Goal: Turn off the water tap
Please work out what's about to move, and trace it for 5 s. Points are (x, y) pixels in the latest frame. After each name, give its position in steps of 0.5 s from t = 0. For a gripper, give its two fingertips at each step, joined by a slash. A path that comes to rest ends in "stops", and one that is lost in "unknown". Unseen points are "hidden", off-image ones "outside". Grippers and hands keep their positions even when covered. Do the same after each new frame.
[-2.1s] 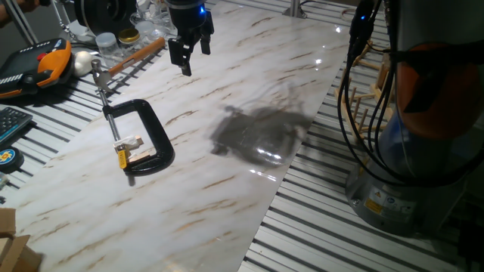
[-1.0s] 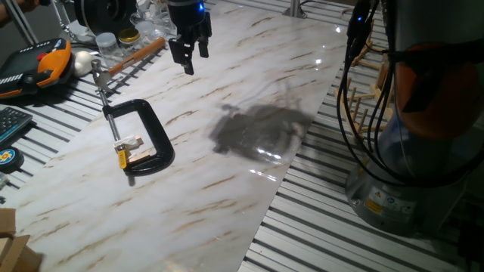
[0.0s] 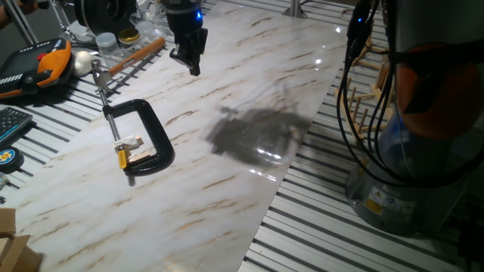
gripper: (194, 73)/(195, 72) (192, 80)/(192, 80) (189, 88)/(189, 88) (189, 98)/(189, 98) (183, 105)/(183, 105) (178, 113)/(178, 113) (171, 118)/(171, 118) (167, 120)/(167, 120) stops

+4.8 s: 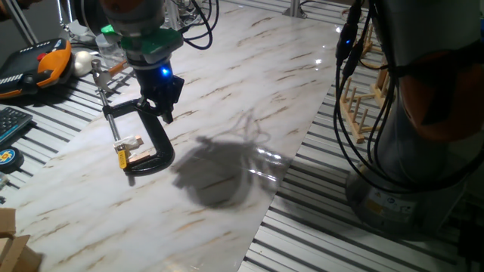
gripper: (167, 120)/(167, 120) (164, 126)/(164, 126) (153, 133)/(153, 133) (146, 145)/(146, 145) (141, 153)/(141, 153) (137, 160)/(137, 160) (132, 163)/(132, 163) stops

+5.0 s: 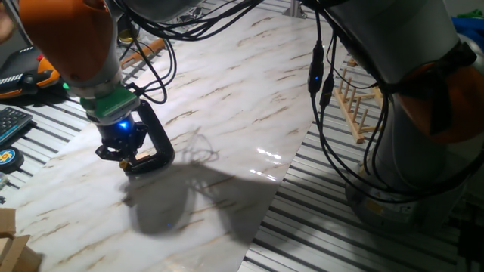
gripper: (131, 161)/(131, 161) (131, 161)/(131, 161) (133, 162)/(133, 162) (132, 165)/(132, 165) (129, 167)/(129, 167) (126, 168)/(126, 168) (125, 167)/(125, 167) (122, 168)/(122, 168) (118, 169)/(118, 169) (114, 168)/(114, 168) (110, 169)/(110, 169)

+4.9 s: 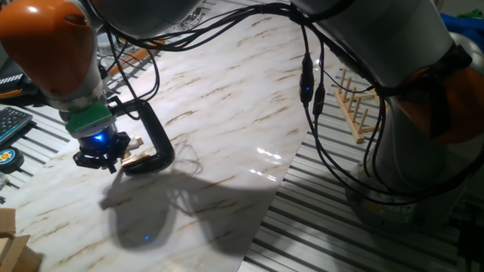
gripper: (110, 169)/(110, 169) (107, 169)/(107, 169) (106, 169)/(106, 169) (103, 168)/(103, 168) (101, 168)/(101, 168) (100, 166)/(100, 166) (99, 166)/(99, 166) (98, 165)/(98, 165) (98, 165)/(98, 165) stops

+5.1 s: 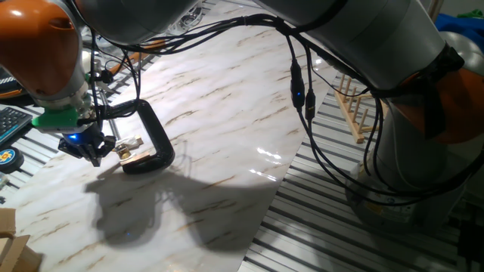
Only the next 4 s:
gripper: (95, 162)/(95, 162) (96, 160)/(96, 160) (96, 160)/(96, 160) (96, 159)/(96, 159) (95, 161)/(95, 161) (109, 149)/(109, 149) (121, 142)/(121, 142) (137, 135)/(137, 135) (151, 130)/(151, 130)

